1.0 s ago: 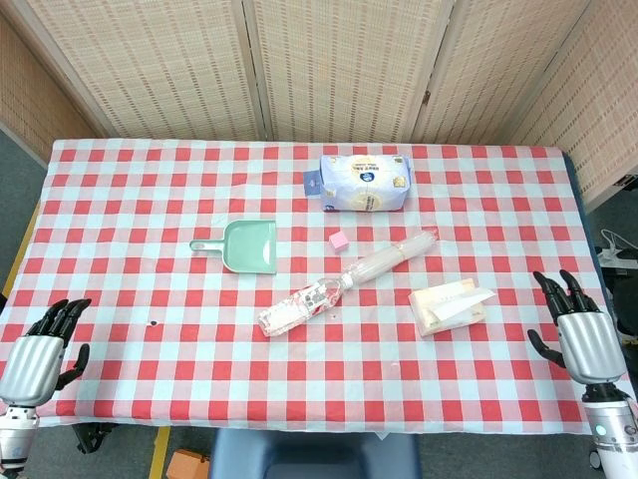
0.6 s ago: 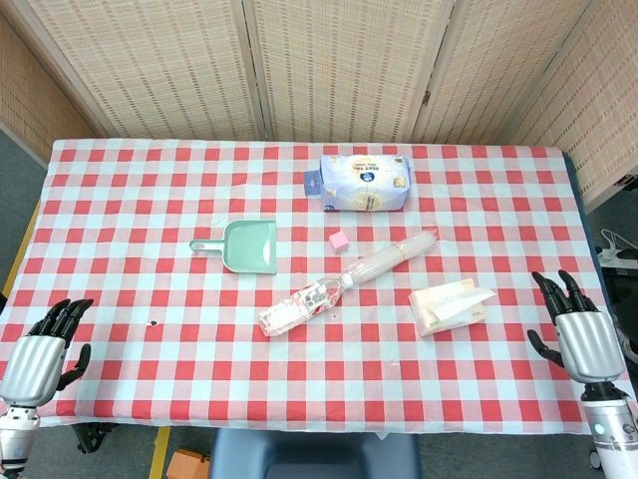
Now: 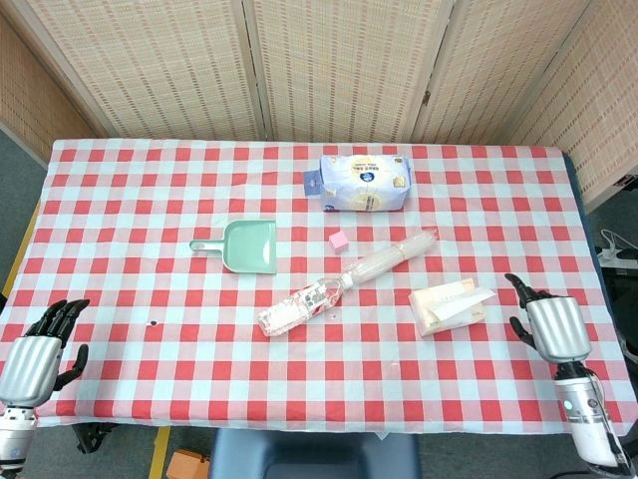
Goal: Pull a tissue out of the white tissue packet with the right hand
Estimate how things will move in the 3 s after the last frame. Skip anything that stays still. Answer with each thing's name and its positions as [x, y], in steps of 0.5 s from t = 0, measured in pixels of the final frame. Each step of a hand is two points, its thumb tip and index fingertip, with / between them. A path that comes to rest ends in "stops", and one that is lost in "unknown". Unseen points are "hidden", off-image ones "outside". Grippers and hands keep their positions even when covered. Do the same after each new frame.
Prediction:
white tissue: [460, 303] [460, 303] [460, 303] [473, 290] [483, 242] [479, 207] [477, 197]
right hand: [512, 319]/[506, 275] [481, 310]/[473, 274] [477, 303]/[474, 289] [503, 279]/[498, 262] [515, 228]/[512, 209] [510, 197]/[508, 180] [507, 190]/[505, 173]

